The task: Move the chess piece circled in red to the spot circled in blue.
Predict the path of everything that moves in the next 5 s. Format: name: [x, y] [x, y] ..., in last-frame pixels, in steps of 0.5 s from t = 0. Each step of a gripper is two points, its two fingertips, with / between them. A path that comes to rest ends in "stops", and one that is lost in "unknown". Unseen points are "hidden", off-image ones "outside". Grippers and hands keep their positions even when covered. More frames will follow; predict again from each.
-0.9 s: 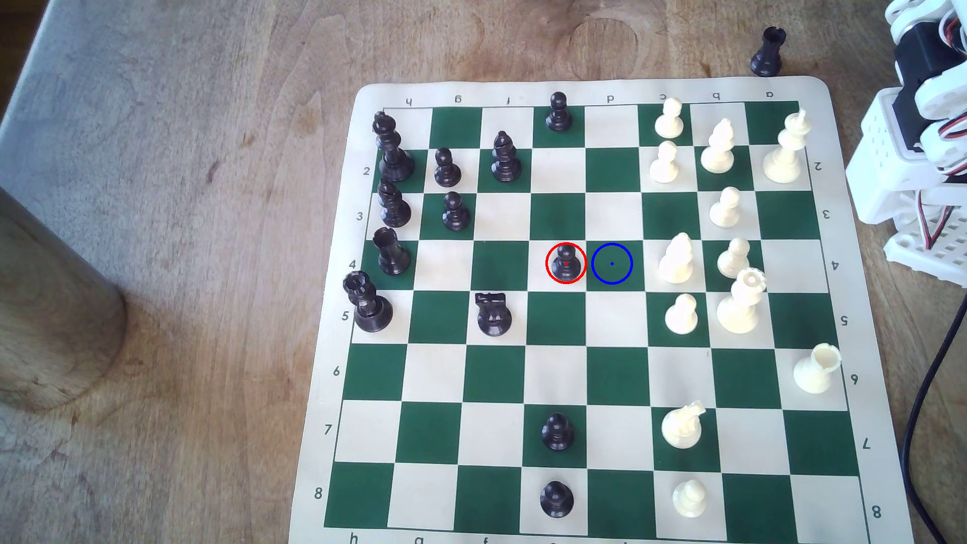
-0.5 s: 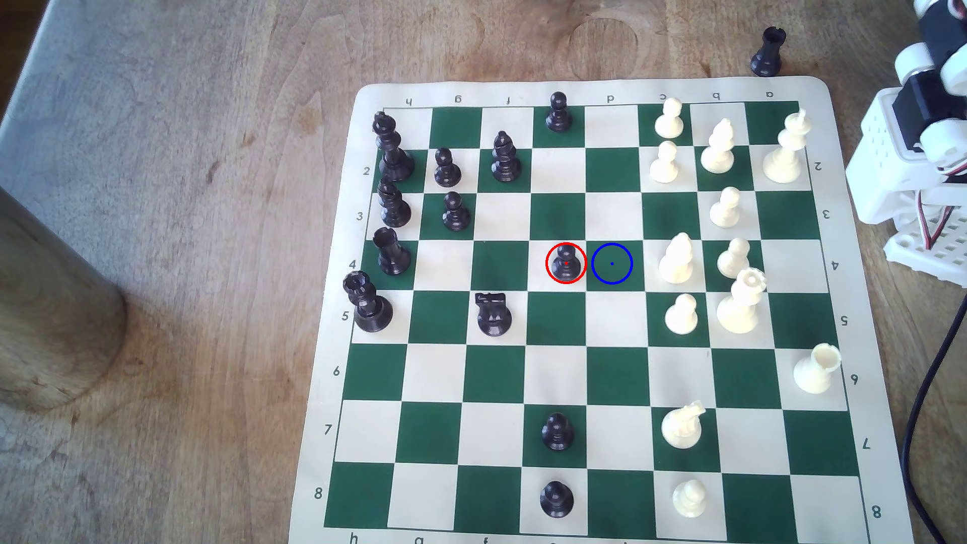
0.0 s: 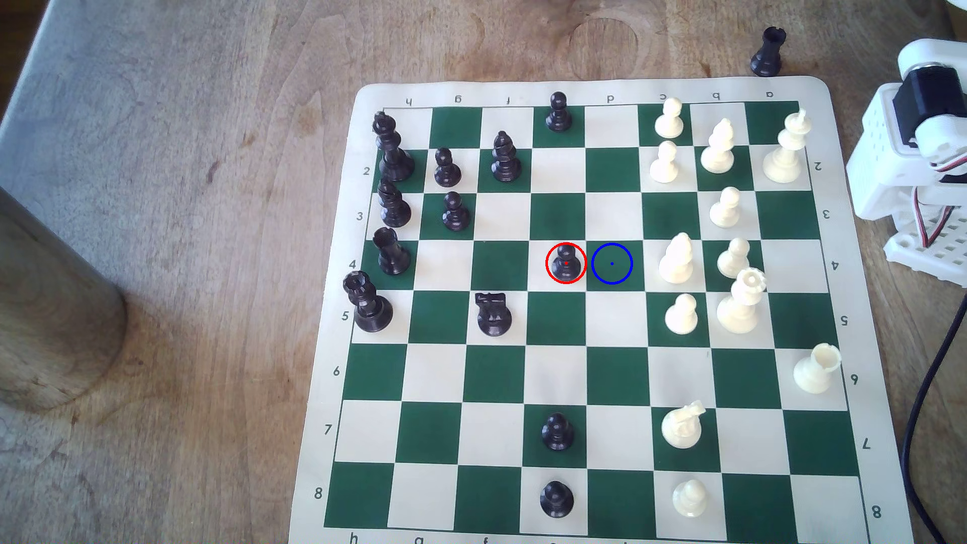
black pawn: [565, 263] [565, 263] [565, 263] [565, 263] [565, 263] [565, 263] [565, 263] [565, 263] [551, 215] [609, 253] [616, 261]
gripper: outside [701, 14]/[706, 39] [691, 132]/[699, 159] [652, 179]/[656, 206] [628, 225]/[627, 250] [582, 239]/[580, 264] [559, 253]/[557, 276] [556, 246]/[555, 253] [547, 203]/[546, 210] [588, 237]/[588, 245] [608, 245]/[609, 253]

